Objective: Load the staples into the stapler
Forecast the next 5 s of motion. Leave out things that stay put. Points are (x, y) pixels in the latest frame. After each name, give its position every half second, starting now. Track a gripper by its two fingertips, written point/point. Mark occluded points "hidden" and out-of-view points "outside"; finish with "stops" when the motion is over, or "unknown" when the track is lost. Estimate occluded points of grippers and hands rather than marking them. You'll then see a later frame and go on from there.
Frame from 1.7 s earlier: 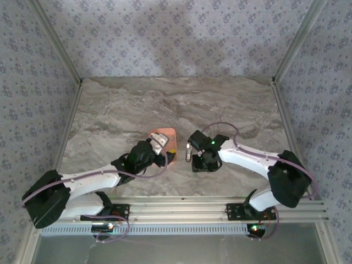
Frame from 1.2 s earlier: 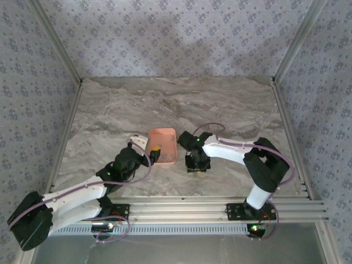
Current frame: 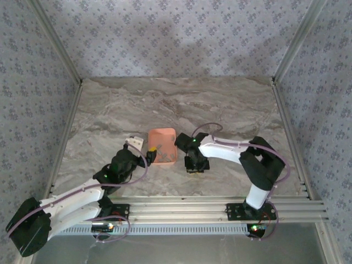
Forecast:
robot's left gripper: (139, 142)/(154, 147) (136, 142)/(152, 147) (138, 143)/(153, 149) (139, 143)/(154, 149) (139, 142)/(154, 148) (139, 142)/(154, 148) (139, 142)/(154, 148) (139, 142)/(154, 148) (147, 138)/(161, 145) (160, 138)/(172, 146) (165, 135)/(176, 143)
robot's right gripper: (195, 172)/(197, 172) (191, 157)/(193, 158) (188, 152)/(190, 152) (188, 152)/(190, 153) (189, 153)/(191, 153) (189, 154)/(191, 154) (188, 154)/(192, 154) (188, 153)/(192, 153) (194, 154)/(198, 154) (204, 164)/(208, 164) (205, 167)/(210, 167)

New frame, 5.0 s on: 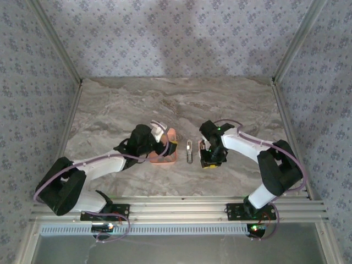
robot's left gripper: (165, 135)/(176, 143) (181, 125)/(191, 133) (200, 129)/(207, 135) (204, 135)/(211, 140) (202, 140)/(208, 144) (205, 146)/(210, 149) (205, 149)/(209, 153) (198, 134)/(203, 138) (195, 130)/(201, 134) (191, 129)/(198, 133) (190, 131)/(196, 135)
robot's right gripper: (205, 167)/(210, 167) (207, 165)/(212, 166) (205, 163)/(210, 165) (204, 160)/(207, 163) (203, 160)/(206, 162) (204, 160)/(206, 162) (206, 161)/(211, 164) (204, 153)/(210, 156) (206, 158)/(208, 159) (206, 155)/(212, 157) (205, 155)/(209, 157)

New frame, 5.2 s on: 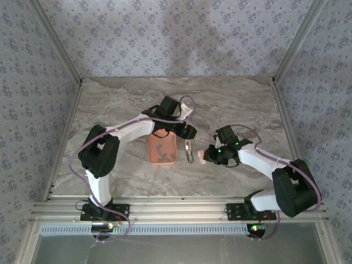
robot's left gripper: (190, 131)/(196, 135) (189, 133)/(196, 136) (190, 143)/(196, 146) (194, 150)/(198, 154) (185, 148)/(190, 152) (174, 143)/(181, 147) (171, 142)/(178, 145) (166, 137)/(174, 141) (111, 120)/(131, 120) (101, 135)/(120, 134) (94, 129)/(113, 125)
robot's right gripper: (205, 159)/(207, 160) (207, 153)/(212, 155) (207, 153)/(212, 155) (206, 152)/(212, 154) (200, 154)/(206, 155) (192, 155)/(198, 156) (192, 156)/(196, 156) (194, 153)/(199, 154) (222, 129)/(241, 130) (241, 131)/(260, 135) (234, 127)/(253, 128)

